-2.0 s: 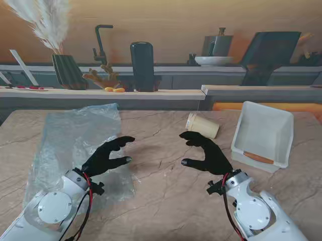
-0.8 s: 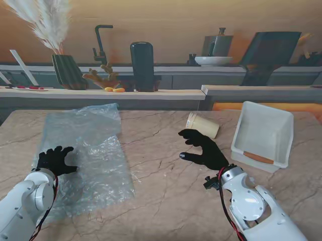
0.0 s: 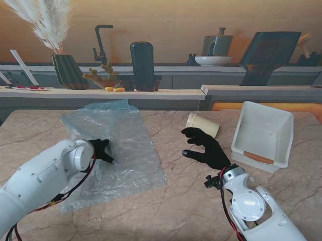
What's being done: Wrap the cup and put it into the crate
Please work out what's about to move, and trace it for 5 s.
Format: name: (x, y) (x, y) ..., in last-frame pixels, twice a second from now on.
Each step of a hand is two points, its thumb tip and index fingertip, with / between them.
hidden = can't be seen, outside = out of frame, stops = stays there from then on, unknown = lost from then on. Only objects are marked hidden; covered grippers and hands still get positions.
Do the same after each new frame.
clear bluish plastic sheet: (112, 156) (122, 164) (133, 174) (140, 179) (141, 180) (144, 181) stops
left hand: (113, 162)/(109, 141) (128, 171)/(123, 150) (142, 181)/(139, 158) (151, 185)/(147, 163) (149, 181)/(144, 162) (147, 175)/(143, 156) (144, 168)/(142, 149) (142, 160)/(141, 141) (140, 154)/(139, 137) (139, 154)/(137, 137) (139, 154)/(136, 138)
right hand: (183, 153)/(182, 132) (184, 152)/(184, 131) (186, 152)/(186, 131) (187, 152)/(187, 131) (188, 151)/(187, 131) (188, 152)/(187, 131) (186, 146)/(185, 127) (182, 138)/(182, 121) (182, 132)/(182, 116) (186, 129)/(188, 112) (188, 132)/(190, 115)

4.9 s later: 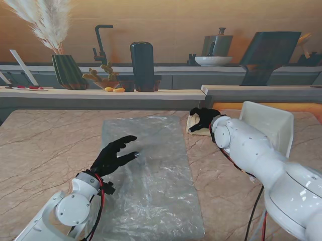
clear bluish plastic sheet: (146, 181) (146, 181) (146, 181) (146, 181) (146, 181) (146, 181) (145, 181) (143, 180) (141, 178) stops
cream lidded cup: (203, 126) (201, 133) (199, 137) (196, 132) (187, 137) (167, 161) (152, 185) (150, 188) stops
left hand: (139, 154)/(136, 138) (139, 153)/(137, 138) (139, 153)/(137, 138) (138, 152)/(136, 138) (136, 154)/(134, 139) (128, 160)/(126, 142) (118, 169)/(116, 150) (114, 171)/(112, 151) (112, 171)/(111, 151) (114, 171)/(113, 151) (116, 172)/(115, 152)
right hand: (189, 131)/(191, 114) (186, 141)/(188, 123) (184, 146)/(186, 125) (181, 143)/(182, 119) (173, 150)/(171, 124) (154, 180)/(148, 150) (141, 206)/(132, 177) (137, 207)/(128, 183) (134, 206)/(126, 185) (133, 204)/(124, 182) (131, 201)/(122, 178)

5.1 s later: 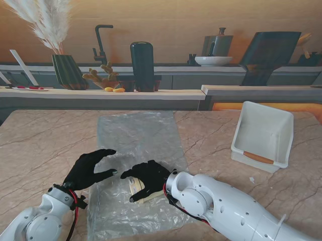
clear bluish plastic sheet: (141, 176) (141, 176) (141, 176) (141, 176) (141, 176) (140, 176) (140, 176) (139, 175) (137, 170) (135, 163) (135, 160)
cream lidded cup: (150, 187) (150, 187) (150, 187) (150, 187) (150, 187) (150, 187) (153, 188) (153, 188) (153, 187) (150, 180) (149, 177)
left hand: (117, 172)/(116, 152) (121, 174)/(121, 154) (133, 179)/(134, 158) (142, 186)/(144, 165) (144, 187)/(147, 170) (144, 188)/(147, 171) (147, 185)/(150, 167) (151, 183)/(153, 172) (153, 181)/(154, 175) (157, 176)/(156, 170) (158, 182)/(158, 167)
right hand: (131, 200)/(121, 177) (135, 186)/(127, 161) (156, 198)/(150, 175) (172, 219)/(163, 196) (179, 226)/(168, 202) (175, 221)/(166, 202) (178, 211)/(171, 204) (177, 203)/(172, 197) (174, 189)/(170, 182) (170, 177)/(168, 170) (169, 173)/(168, 165)

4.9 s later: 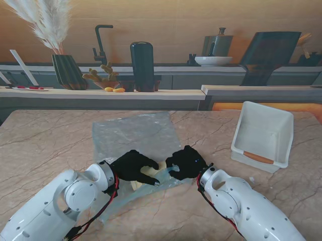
clear bluish plastic sheet: (135, 161) (135, 159) (132, 160) (122, 170) (119, 173) (117, 175) (117, 175) (115, 177) (115, 179) (120, 177) (127, 171)
cream lidded cup: (149, 177) (148, 176) (147, 178) (146, 181) (147, 182) (147, 183) (148, 183) (144, 187) (140, 191) (140, 189) (140, 185)
left hand: (159, 184)/(157, 168) (151, 171)/(158, 159) (146, 165)/(154, 158) (142, 169)/(150, 159) (142, 171)/(147, 159) (141, 173)/(144, 159) (138, 174)/(141, 160) (133, 169)/(137, 154) (130, 163)/(131, 146) (130, 161)/(131, 143) (135, 162)/(137, 144)
right hand: (170, 173)/(168, 166) (169, 171)/(167, 163) (166, 169)/(165, 156) (164, 167)/(159, 148) (165, 170)/(157, 150) (167, 173)/(156, 153) (161, 183)/(149, 165) (157, 189)/(142, 173) (154, 192)/(136, 178) (152, 192)/(137, 176) (149, 190)/(142, 173)

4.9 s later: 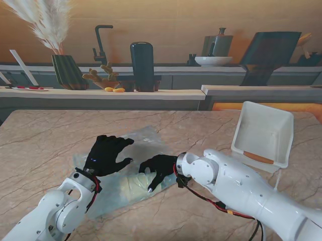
clear bluish plastic sheet: (125, 172) (134, 166) (140, 164) (137, 164) (129, 163) (125, 162) (125, 162) (129, 165) (137, 169) (140, 171) (141, 170)
cream lidded cup: (140, 185) (141, 184) (143, 182) (143, 181) (143, 176) (141, 174) (137, 172) (137, 174) (141, 178) (142, 178) (139, 177)
left hand: (132, 160)/(133, 142) (144, 171)/(150, 152) (142, 191)/(152, 169) (140, 191)/(146, 167) (141, 187)/(140, 164) (142, 181)/(136, 162) (140, 169)/(133, 158) (140, 172)/(138, 160) (142, 186)/(148, 165) (145, 189)/(152, 165) (147, 181)/(148, 163)
right hand: (149, 191)/(141, 173) (148, 188)/(146, 172) (150, 185)/(149, 169) (152, 179)/(153, 167) (155, 175)/(153, 158) (157, 181)/(148, 158) (152, 180)/(139, 158) (151, 180)/(139, 160) (152, 185)/(145, 165) (152, 180)/(150, 165) (155, 171)/(153, 155)

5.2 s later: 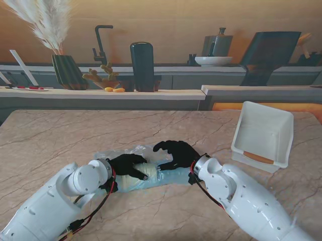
clear bluish plastic sheet: (141, 170) (138, 167) (138, 167) (138, 167) (141, 170) (144, 173) (145, 174) (144, 174) (143, 173) (144, 174) (146, 178)
left hand: (147, 178)/(146, 162) (149, 167)/(143, 158) (145, 159)/(140, 152) (141, 155)/(137, 148) (140, 166)/(138, 153) (139, 178)/(140, 159) (138, 183)/(141, 162) (140, 176)/(139, 161) (142, 169)/(138, 160) (141, 166)/(137, 158) (137, 170)/(135, 154)
right hand: (157, 168)/(154, 150) (152, 185)/(142, 160) (150, 184)/(140, 160) (147, 184)/(139, 160) (146, 182)/(140, 161) (145, 180)/(141, 161) (144, 180)/(142, 161) (146, 183)/(141, 161) (147, 186)/(140, 160) (147, 188)/(139, 161) (146, 189)/(140, 165)

